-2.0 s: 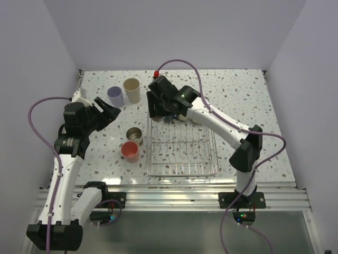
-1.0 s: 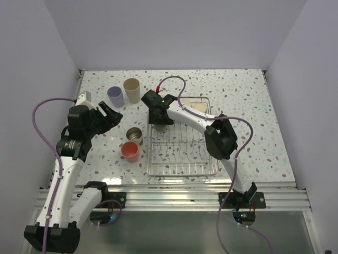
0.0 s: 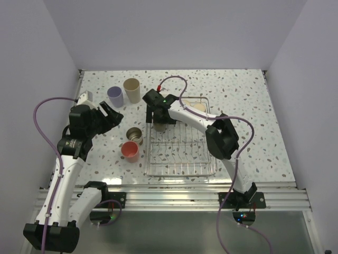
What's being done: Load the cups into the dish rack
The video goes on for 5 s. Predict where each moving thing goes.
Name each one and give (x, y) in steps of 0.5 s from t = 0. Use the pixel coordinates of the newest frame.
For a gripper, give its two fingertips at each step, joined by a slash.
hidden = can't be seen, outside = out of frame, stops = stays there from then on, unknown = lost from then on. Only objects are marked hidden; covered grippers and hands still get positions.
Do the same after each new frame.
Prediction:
cream metal cup with brown band: (135, 137) (135, 137) (135, 137) (135, 137) (135, 137) (135, 137) (135, 137) (135, 137) (134, 136) (133, 121) (139, 92)
robot's left gripper: (111, 121)/(122, 115) (111, 123)/(123, 117) (112, 125)/(123, 119) (113, 126)/(124, 120) (113, 126)/(124, 120) (113, 126)/(124, 121) (115, 134)/(126, 130) (119, 140)/(128, 136) (125, 139)/(128, 137) (124, 121)/(124, 121) (133, 94)/(133, 94)
robot's right gripper: (152, 122)/(170, 123) (151, 120)/(168, 121) (161, 126)/(165, 126) (159, 129)/(162, 129) (155, 125)/(158, 125) (151, 126)/(163, 126) (145, 121)/(163, 120) (158, 125)/(177, 124) (165, 132)/(184, 130) (160, 128)/(179, 126) (146, 102)/(157, 108)

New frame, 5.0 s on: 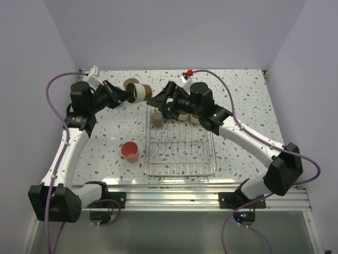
cream metal cup with brown band: (139, 93) (140, 88) (142, 89) (144, 90) (155, 91) (181, 106) (197, 120) (198, 124) (198, 126) stops
robot's left gripper: (131, 94)/(131, 94) (137, 90)/(137, 90) (136, 90)/(136, 90) (140, 91)/(140, 91) (140, 96)/(139, 90) (123, 107)/(132, 98) (115, 117)/(127, 109) (114, 117)/(126, 110) (115, 114)/(127, 107) (110, 109)/(123, 102) (99, 104)/(112, 97)
robot's right gripper: (147, 103)/(158, 109) (142, 91)/(147, 99) (146, 81)/(149, 90) (145, 81)/(147, 88) (148, 84)/(151, 91) (179, 96)/(191, 97) (193, 116)/(208, 116) (194, 120)/(208, 119) (193, 121)/(207, 120) (192, 125)/(206, 123) (189, 127)/(207, 124)

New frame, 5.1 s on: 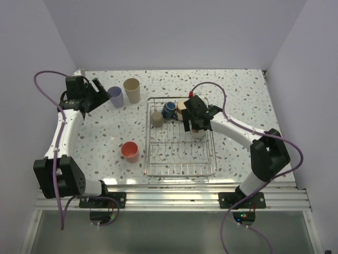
lavender cup: (116, 96) (116, 96) (115, 94) (115, 88) (119, 85) (129, 87) (130, 87) (130, 88) (144, 86) (161, 106) (172, 119)
robot's left gripper: (97, 104)/(110, 96) (97, 99)/(109, 92) (103, 97)/(109, 94) (107, 95)/(108, 95) (114, 87)/(114, 86) (124, 89)/(124, 88) (126, 89)/(126, 89) (128, 88)/(128, 88) (126, 98)/(129, 92) (117, 106)/(124, 99) (117, 107)/(124, 100)
robot's right gripper: (190, 127)/(208, 124) (200, 115)/(221, 113) (211, 123)/(233, 123) (213, 122)/(235, 122) (166, 101)/(181, 103) (142, 86)/(149, 94) (135, 80)/(140, 90) (134, 82)/(137, 89) (143, 84)/(148, 89) (163, 100)/(175, 101) (171, 117)/(184, 115)

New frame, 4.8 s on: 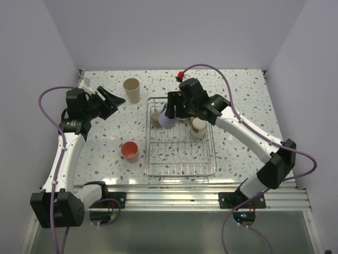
lavender cup: (170, 116) (176, 121) (180, 127) (182, 128) stops
tall beige cup: (132, 91) (132, 91) (132, 91) (132, 91) (132, 91) (132, 91) (132, 91) (132, 91) (132, 91) (133, 89) (136, 84)
robot's left gripper: (117, 107)/(124, 100) (118, 108)/(124, 100) (118, 108)/(125, 101) (118, 108)/(125, 101) (118, 108)/(125, 101) (118, 109)/(125, 102) (115, 108)/(123, 101) (106, 89)/(116, 83) (115, 91)/(124, 86) (126, 91)/(126, 91) (125, 77)/(126, 77)
robot's right gripper: (167, 113)/(180, 112) (172, 118)/(185, 116) (176, 128)/(189, 125) (178, 126)/(191, 123) (177, 127)/(190, 123) (173, 128)/(191, 123) (171, 105)/(192, 100) (183, 104)/(205, 98) (183, 112)/(204, 106) (178, 113)/(199, 109) (179, 108)/(198, 106)

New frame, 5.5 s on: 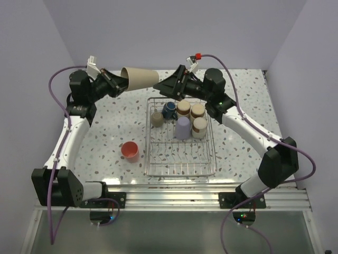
tall beige cup: (139, 79) (139, 76) (139, 78) (139, 80) (139, 82) (144, 89) (156, 107) (166, 124) (167, 126) stops
robot's left gripper: (133, 81)/(133, 81) (133, 78)/(133, 78) (134, 80)/(134, 80) (135, 82)/(135, 81) (134, 85)/(135, 83) (124, 97)/(129, 93) (108, 107)/(115, 103) (108, 111)/(115, 107) (108, 111)/(115, 107) (110, 117)/(118, 114) (115, 126)/(122, 123)
robot's right gripper: (154, 87)/(160, 92) (151, 75)/(154, 82) (146, 79)/(149, 86) (146, 78)/(148, 85) (146, 78)/(147, 83) (149, 86)/(155, 89) (158, 111)/(169, 109) (164, 122)/(176, 118) (164, 125)/(175, 120) (164, 128)/(174, 122) (159, 125)/(175, 117)

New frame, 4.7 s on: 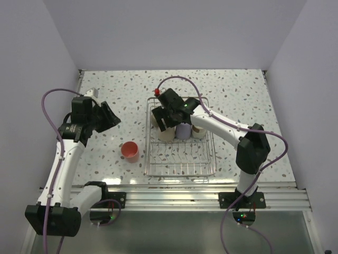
coral pink cup: (130, 151) (130, 151) (130, 151) (129, 150) (127, 141) (138, 103) (149, 94) (156, 91) (160, 89) (162, 91) (162, 94)
robot's left gripper: (112, 123)/(120, 120) (121, 128)/(128, 126) (134, 140)/(141, 140) (133, 147)/(137, 147) (134, 141)/(134, 141) (144, 102)/(144, 102) (148, 93)/(148, 93) (152, 91)/(152, 91) (155, 90)/(155, 90) (157, 91)/(157, 91) (157, 95)/(157, 95)
robot's right gripper: (162, 128)/(176, 121) (156, 117)/(173, 109) (161, 102)/(181, 94) (167, 110)/(187, 103) (167, 110)/(187, 104) (163, 105)/(179, 104) (168, 95)/(176, 97) (174, 87)/(176, 91) (170, 85)/(172, 91) (167, 86)/(169, 91) (168, 89)/(170, 93)

